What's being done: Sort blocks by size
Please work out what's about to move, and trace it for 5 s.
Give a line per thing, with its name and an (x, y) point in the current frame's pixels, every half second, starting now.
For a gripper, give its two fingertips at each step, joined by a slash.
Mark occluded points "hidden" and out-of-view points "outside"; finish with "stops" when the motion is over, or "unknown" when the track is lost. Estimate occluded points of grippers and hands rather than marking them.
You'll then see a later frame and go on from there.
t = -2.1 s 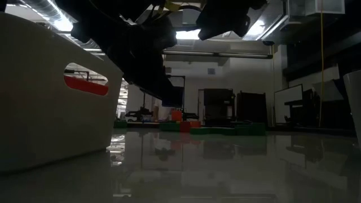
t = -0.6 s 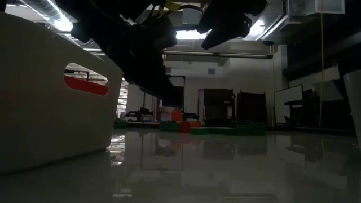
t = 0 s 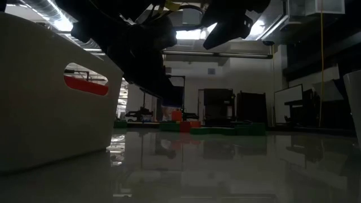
blue block: (173, 97) (174, 96) (178, 91) (203, 56) (207, 45) (207, 40) (207, 39) (207, 39) (206, 39) (204, 42) (202, 42)
robot's left gripper: (180, 105)/(179, 103) (179, 105)/(179, 103) (186, 99)/(186, 96) (211, 58)/(212, 52) (214, 44)/(215, 38) (215, 38)/(216, 31) (215, 38)/(216, 32) (215, 39)/(215, 33) (215, 39)/(215, 33) (213, 43)/(213, 37) (214, 38)/(213, 29)
robot's right gripper: (203, 17)/(205, 40) (204, 15)/(206, 40) (259, 14)/(242, 43) (267, 11)/(260, 27) (225, 12)/(222, 33) (208, 10)/(204, 32) (206, 16)/(204, 30) (207, 17)/(205, 22) (206, 16)/(205, 25) (200, 23)/(198, 32) (199, 19)/(198, 25)

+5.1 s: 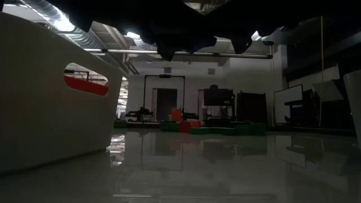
blue block: (202, 41) (197, 109) (195, 136) (195, 136) (195, 136) (195, 136) (197, 130) (210, 109) (266, 30) hidden hidden
robot's left gripper: (215, 37)/(214, 26) (215, 38)/(214, 24) (175, 32)/(169, 20) (165, 32)/(159, 18) (165, 32)/(159, 18) (165, 32)/(159, 19) (166, 38)/(161, 26) (160, 70)/(162, 66) (154, 84)/(159, 83) (174, 83)/(177, 81) (180, 94)/(184, 94)
robot's right gripper: (198, 20)/(197, 25) (197, 25)/(197, 25) (203, 32)/(198, 50) (199, 90)/(192, 100) (191, 119)/(180, 121) (199, 133)/(188, 131) (190, 137)/(182, 135) (196, 97)/(187, 103) outside/(274, 7) outside outside

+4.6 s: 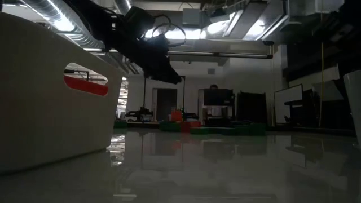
red-orange block: (177, 116) (177, 116) (177, 116) (177, 116) (177, 116) (178, 116) (173, 83) (128, 43) (46, 6) (55, 23) hidden
robot's left gripper: (177, 83)/(180, 81) (182, 94)/(185, 93) (178, 95)/(179, 96) (177, 107)/(178, 108) (178, 111)/(179, 112) (178, 116)/(179, 118) (185, 92)/(186, 92) (140, 35)/(138, 29) outside (41, 47)/(25, 34) (52, 63)/(13, 39)
robot's right gripper: outside outside outside outside outside outside outside/(325, 65) (271, 82)/(265, 85) (256, 103)/(255, 102) (257, 109)/(254, 107) (259, 112)/(255, 109)

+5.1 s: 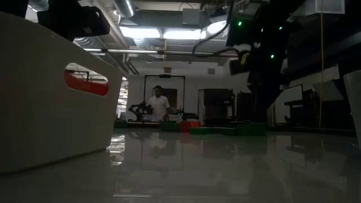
small green block: (257, 129) (257, 129) (257, 129) (265, 117) (285, 91) (307, 61) hidden hidden hidden hidden hidden
flat green block: (200, 131) (200, 131) (200, 131) (200, 131) (200, 131) (200, 131) (200, 131) (200, 131) (200, 131) (197, 122) (163, 75)
robot's left gripper: (53, 63)/(12, 39) (53, 62)/(12, 39) (61, 63)/(23, 41) (78, 68)/(47, 50) (139, 54)/(126, 39) (198, 45)/(191, 39) (211, 57)/(215, 50) (200, 109)/(209, 108) (194, 131)/(204, 133) (196, 130)/(202, 130) (165, 77)/(167, 71)
robot's right gripper: (258, 115)/(255, 112) (259, 128)/(258, 124) (258, 131)/(257, 128) (263, 131)/(262, 130) (273, 85)/(271, 88) outside/(356, 35) outside outside outside outside/(345, 56) (275, 77)/(273, 75)

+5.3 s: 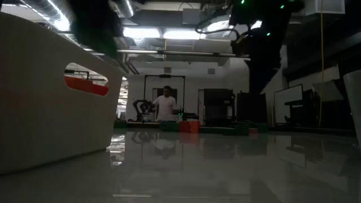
flat green block: (97, 39) (48, 32) hidden hidden hidden hidden hidden hidden hidden hidden hidden
large green block: (243, 130) (243, 130) (243, 130) (243, 130) (242, 130) (233, 123) (210, 97) (191, 64) (179, 39) (175, 37) (112, 22)
long green block: (229, 132) (229, 132) (229, 132) (229, 132) (228, 132) (222, 133) (218, 133) stops
robot's left gripper: (93, 47)/(86, 35) (39, 31)/(9, 8) (37, 41)/outside (38, 41)/outside (38, 41)/outside (88, 44)/(67, 33) (152, 38)/(147, 38) (179, 32)/(174, 32) (179, 32)/(172, 30) (173, 35)/(169, 35) (157, 23)/(152, 22)
robot's right gripper: (253, 90)/(258, 90) (237, 96)/(247, 98) (239, 117)/(250, 116) (235, 121)/(246, 121) (240, 131)/(250, 130) (239, 129)/(244, 130) (210, 91)/(214, 99) (192, 44)/(192, 63) (185, 20)/(182, 42) (179, 14)/(177, 37) (180, 8)/(177, 38)

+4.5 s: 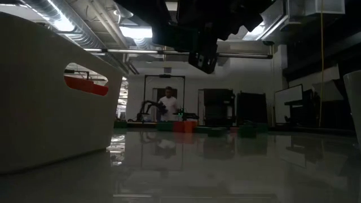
large green block: (175, 37) (112, 22) (49, 8) hidden hidden hidden hidden hidden hidden hidden hidden
long green block: (218, 133) (218, 133) (218, 133) (218, 133) (218, 133) (218, 133) (215, 129) (195, 102) (170, 64) (166, 50) (167, 45)
robot's left gripper: (173, 35)/(169, 35) (157, 23)/(152, 22) (34, 27)/(16, 16) outside outside outside (18, 22)/outside (121, 20)/(110, 16) (145, 39)/(142, 40) (156, 33)/(149, 34) (154, 33)/(150, 34)
robot's right gripper: (179, 14)/(177, 37) (180, 8)/(177, 38) (184, 63)/(184, 79) (215, 101)/(207, 100) (219, 109)/(206, 104) (223, 134)/(211, 129) (222, 135)/(217, 133) (189, 94)/(185, 98) (163, 45)/(158, 53) (162, 33)/(155, 43) (160, 19)/(152, 31)

